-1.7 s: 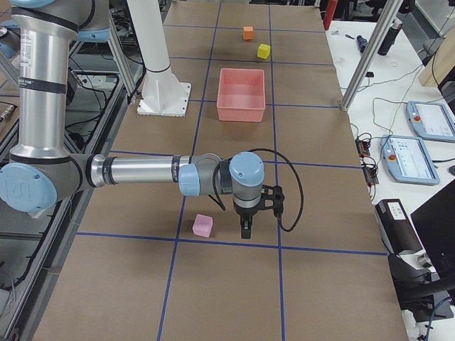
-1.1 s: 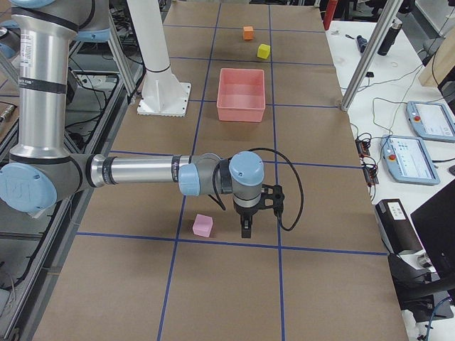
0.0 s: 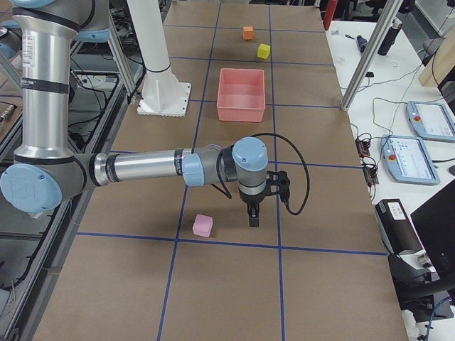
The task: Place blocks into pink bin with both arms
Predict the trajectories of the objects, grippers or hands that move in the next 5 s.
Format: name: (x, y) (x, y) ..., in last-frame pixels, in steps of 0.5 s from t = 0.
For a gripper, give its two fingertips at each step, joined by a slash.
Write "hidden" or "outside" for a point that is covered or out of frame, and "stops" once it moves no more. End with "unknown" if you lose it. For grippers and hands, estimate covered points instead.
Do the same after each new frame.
orange block: (248, 33) (248, 33) (248, 33) (248, 33) (247, 33) (247, 33) (252, 30) (257, 26) (261, 24) stops
robot's left gripper: outside/(264, 2) (260, 10)/(261, 15) (254, 20)/(255, 26) (252, 23)/(252, 29) (249, 28)/(249, 34) (245, 29)/(245, 34) (246, 26)/(246, 29) (252, 21)/(252, 25) (259, 22)/(261, 24) stops
robot's right gripper: (253, 198)/(254, 223) (253, 199)/(254, 223) (252, 199)/(254, 223) (252, 198)/(253, 222) (251, 198)/(253, 222) (251, 198)/(251, 223) (252, 192)/(253, 216) (254, 174)/(255, 196) (252, 171)/(253, 191) (245, 174)/(247, 192) (244, 173)/(246, 191)

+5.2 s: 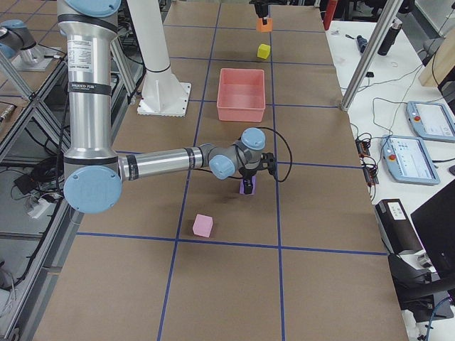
orange block: (264, 25) (262, 29) (260, 32) (255, 44) (247, 62) hidden hidden hidden (235, 102) stops
purple block: (247, 185) (247, 185) (247, 185) (251, 180) (259, 170) hidden hidden hidden hidden (252, 75) (248, 75)
robot's left gripper: (261, 24)/(264, 25) (261, 24)/(264, 25) (259, 28)/(262, 29) (251, 39)/(256, 40) (243, 62)/(248, 63) (240, 76)/(245, 78) (233, 67)/(239, 71) (252, 45)/(253, 52) (271, 29)/(268, 38) (275, 34)/(271, 41) (273, 39)/(269, 46)
robot's right gripper: (244, 174)/(246, 192) (244, 178)/(246, 195) (245, 179)/(247, 195) (249, 176)/(251, 188) (258, 164)/(260, 177) (268, 147)/(268, 161) (280, 115)/(278, 129) (275, 88)/(273, 101) (265, 77)/(263, 88) (254, 71)/(252, 82) (249, 70)/(247, 81)

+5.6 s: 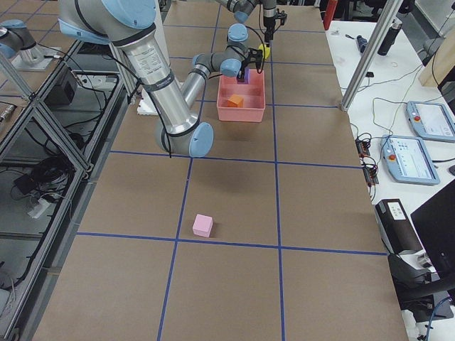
purple block: (242, 77) (242, 88) (242, 95) stops
robot's left gripper: (271, 40)/(267, 47) (271, 43)/(268, 50) (271, 43)/(268, 50) (270, 43)/(268, 50) (267, 47)/(264, 53) (263, 50)/(261, 56) (262, 50)/(261, 55) (263, 48)/(263, 52) (266, 45)/(266, 48) (264, 42)/(266, 45) (254, 52)/(256, 56)
robot's right gripper: (243, 72)/(242, 82) (244, 72)/(242, 82) (245, 65)/(241, 80) (244, 64)/(241, 78) (249, 62)/(245, 77) (263, 67)/(259, 82) (264, 94)/(264, 109) (253, 136)/(258, 151) (235, 172)/(239, 190) (221, 198)/(220, 219) (214, 216)/(209, 238)

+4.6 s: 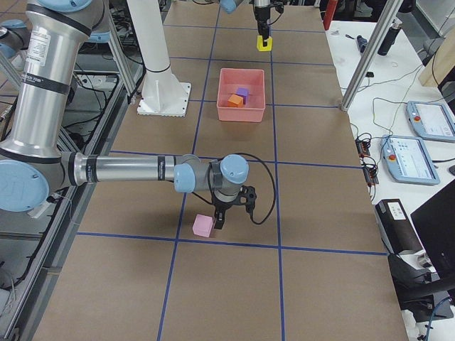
yellow block: (264, 43) (255, 54) (247, 62) (244, 64) (242, 66) (239, 69) (235, 76) (231, 83) (230, 87) (229, 90) (228, 92)
pink block: (203, 225) (203, 225) (203, 225) (203, 225) (203, 225) (203, 225) (203, 225) (203, 225) (214, 214) (230, 199) (250, 174)
robot's left gripper: (262, 44)/(264, 47) (251, 55)/(254, 58) (245, 61)/(247, 65) (243, 63)/(245, 67) (240, 66)/(242, 70) (237, 68)/(239, 72) (235, 71)/(236, 75) (233, 71)/(235, 76) (232, 68)/(235, 75) (236, 63)/(238, 69) (252, 48)/(251, 56)
robot's right gripper: (217, 205)/(216, 227) (213, 217)/(208, 239) (212, 213)/(207, 235) (212, 211)/(207, 232) (210, 209)/(206, 231) (208, 211)/(204, 232) (206, 214)/(201, 235) (205, 214)/(201, 234) (205, 215)/(202, 229) (219, 199)/(217, 213) (256, 163)/(254, 175)

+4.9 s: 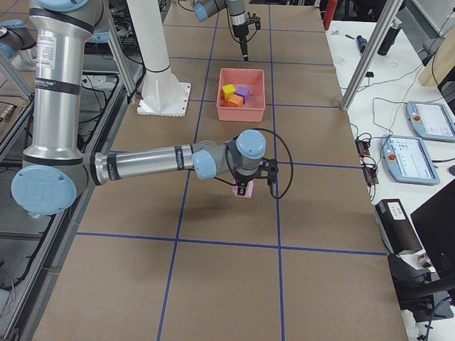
pink block: (243, 187) (276, 122) (268, 89) (257, 75) (250, 77) (243, 78) (245, 82) stops
robot's left gripper: (248, 51)/(248, 59) (263, 32)/(260, 42) (272, 23)/(269, 32) (278, 12)/(273, 21) (277, 9)/(273, 18) (276, 9)/(272, 17) (273, 7)/(269, 16) outside/(267, 8) outside outside outside
robot's right gripper: (248, 173)/(246, 186) (278, 115)/(276, 126) (273, 75)/(271, 85) (252, 68)/(251, 77) (244, 66)/(243, 74) (242, 64)/(241, 72) (244, 56)/(242, 69) (255, 76)/(254, 89) (261, 116)/(265, 132) (263, 162)/(270, 183) (258, 207)/(266, 229)

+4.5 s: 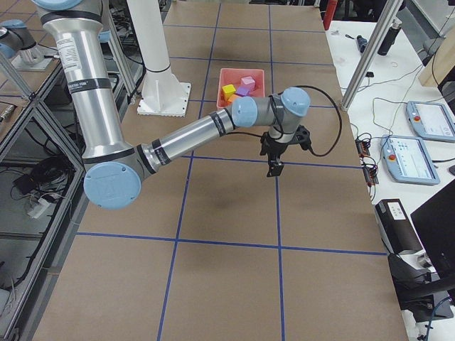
robot's right gripper: (263, 160)/(270, 180) (259, 205)/(267, 228) (263, 219)/(271, 243) (262, 213)/(266, 239) (257, 208)/(260, 234) (256, 207)/(259, 232) (256, 206)/(260, 231) (259, 203)/(263, 228) (257, 205)/(261, 229) (251, 205)/(254, 230) (249, 206)/(251, 230)

